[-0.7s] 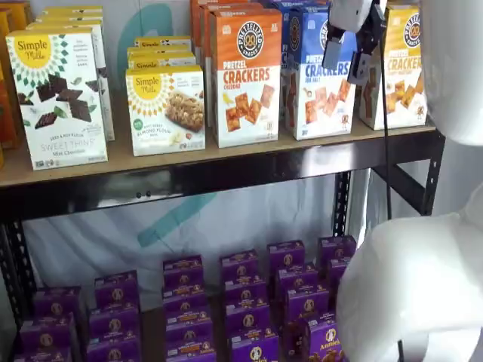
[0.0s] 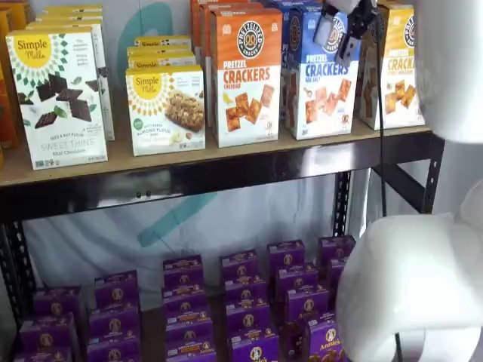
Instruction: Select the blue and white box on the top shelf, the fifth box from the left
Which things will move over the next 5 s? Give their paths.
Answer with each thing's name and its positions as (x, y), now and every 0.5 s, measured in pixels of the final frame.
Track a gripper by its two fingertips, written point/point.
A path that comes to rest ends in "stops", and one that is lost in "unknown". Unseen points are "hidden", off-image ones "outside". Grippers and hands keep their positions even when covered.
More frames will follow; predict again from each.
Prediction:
robot gripper: (321, 43)/(340, 63) (319, 30)/(335, 49) (318, 16)/(329, 34) (317, 3)/(324, 20) (325, 8)/(328, 28) (328, 13)/(331, 35) (330, 19)/(333, 40) (330, 26)/(334, 43) (329, 36)/(331, 44) (330, 36)/(332, 44) (336, 36)/(338, 44)

